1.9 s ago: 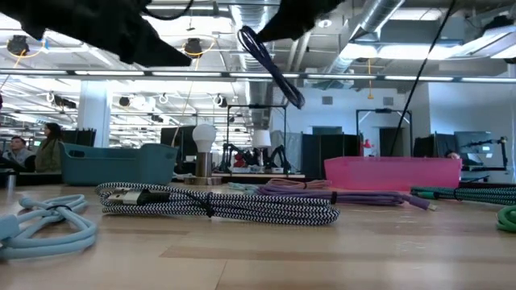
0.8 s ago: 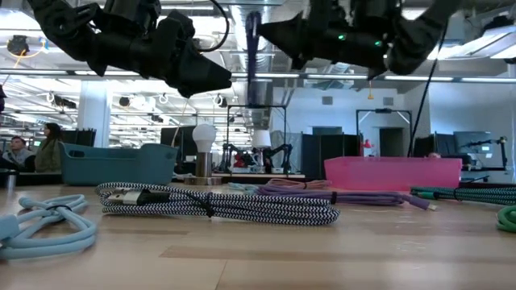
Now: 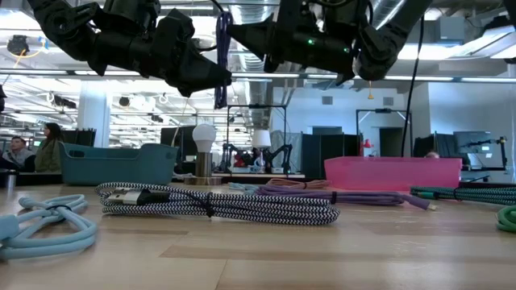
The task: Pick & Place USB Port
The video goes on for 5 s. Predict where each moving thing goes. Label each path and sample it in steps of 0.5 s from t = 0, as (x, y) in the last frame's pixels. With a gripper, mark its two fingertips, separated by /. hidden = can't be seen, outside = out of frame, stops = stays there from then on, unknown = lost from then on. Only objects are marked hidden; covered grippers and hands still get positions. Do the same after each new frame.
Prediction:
dark purple coiled cable: (223, 60) (223, 60) (196, 58) (161, 71) (135, 103) (122, 133) hidden hidden hidden hidden hidden
robot's left gripper: (230, 81)/(230, 76) (230, 79)/(230, 78) (207, 74)/(207, 74) (162, 92)/(163, 92) (132, 122)/(133, 122) (116, 151)/(117, 152) (109, 161)/(114, 164) (132, 151)/(138, 155) (158, 139)/(163, 141) (189, 75)/(189, 69) (184, 31)/(175, 24)
robot's right gripper: (229, 30)/(229, 30) (229, 29)/(229, 30) (255, 27)/(255, 29) (287, 40)/(287, 40) (327, 50)/(327, 50) (333, 35)/(333, 35) (333, 35)/(333, 35) (333, 35)/(333, 35) (333, 35)/(333, 35) (333, 35)/(333, 35) (327, 53)/(327, 53)

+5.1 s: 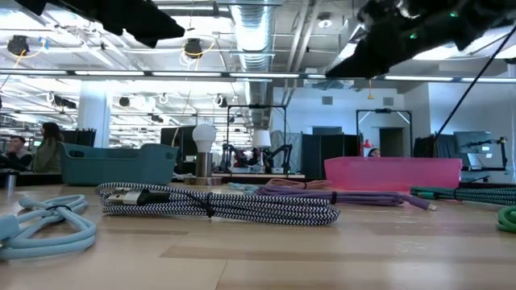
pink coiled cable: (296, 186) (296, 186) (296, 186) (296, 186) (296, 186) (296, 186) (296, 186) (285, 170) (280, 149) (320, 129) (361, 135)
robot's left gripper: (184, 32)/(176, 25) (181, 39)/(173, 33) (180, 42)/(172, 36) stops
robot's right gripper: (326, 75)/(326, 76) (312, 97)/(309, 94) (315, 155)/(310, 148) (308, 174)/(303, 168) (305, 178)/(301, 173) (303, 180)/(300, 176) (300, 189)/(298, 186) (295, 180)/(295, 179) (279, 149)/(279, 149) (317, 115)/(317, 115) (362, 134)/(362, 134)

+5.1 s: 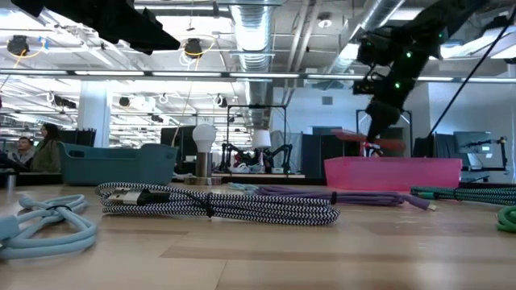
pink coiled cable: (368, 140) (375, 149) (380, 156) hidden hidden hidden hidden hidden hidden hidden hidden
robot's right gripper: (368, 140)/(368, 140) (377, 155)/(377, 155) (379, 156)/(379, 156) (379, 157)/(380, 155) (322, 95)/(323, 97) (307, 60)/(306, 64) (310, 52)/(308, 57) (313, 49)/(311, 54) (304, 20)/(303, 22) (310, 32)/(309, 33) (310, 36)/(309, 37)

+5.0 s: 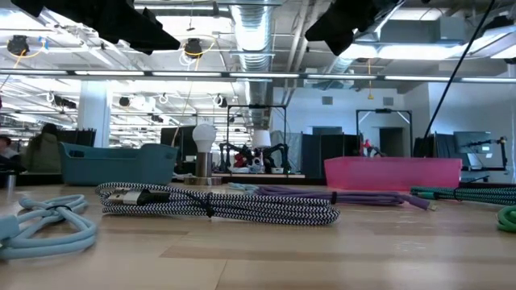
robot's left gripper: (179, 45)/(170, 39) (190, 49)/(186, 47) (208, 73)/(206, 72) (209, 78)/(208, 77) (208, 61)/(206, 60) (201, 39)/(201, 37) (188, 52)/(189, 52) (183, 47)/(183, 47) (183, 47)/(183, 47) (181, 52)/(181, 52) (180, 53)/(180, 53)
robot's right gripper: (310, 36)/(309, 37) (303, 29)/(303, 29) (342, 1)/(342, 1) (344, 18)/(344, 18) (346, 19)/(346, 19) (336, 35)/(336, 35) (311, 74)/(311, 74) (300, 122)/(301, 123) (255, 140)/(268, 153) (244, 179)/(260, 189) (245, 187)/(252, 192)

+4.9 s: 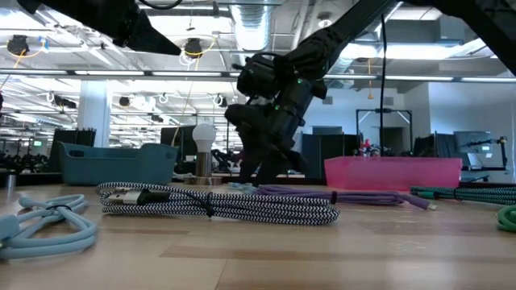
pale blue coiled cable: (253, 188) (242, 187) (239, 188) (239, 188) (239, 188) (239, 188) (239, 188) (239, 188) (240, 187) (255, 170) (279, 144)
robot's right gripper: (243, 185)/(253, 192) (248, 189)/(248, 189) (246, 131)/(246, 131) (259, 122)/(259, 122) (255, 148)/(259, 150) (250, 165)/(259, 167) (247, 187)/(257, 186) (250, 188)/(257, 188) (253, 188)/(254, 188) (255, 175)/(255, 175) (272, 122)/(272, 122)

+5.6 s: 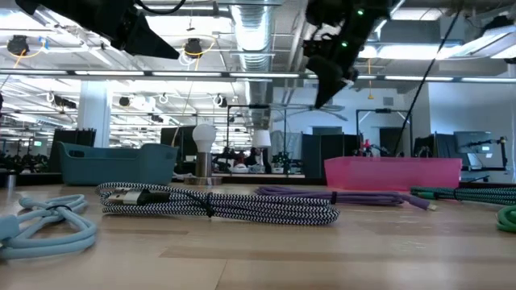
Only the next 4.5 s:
pale blue coiled cable: (308, 113) (352, 138) hidden hidden hidden hidden hidden hidden hidden hidden
robot's right gripper: (316, 106)/(316, 106) (358, 127)/(358, 127) (390, 157)/(390, 157) (392, 160)/(393, 160) (374, 148)/(377, 148) (351, 122)/(354, 124) (328, 109)/(330, 111) (354, 120)/(357, 122) (415, 121)/(422, 127) (436, 115)/(448, 122)

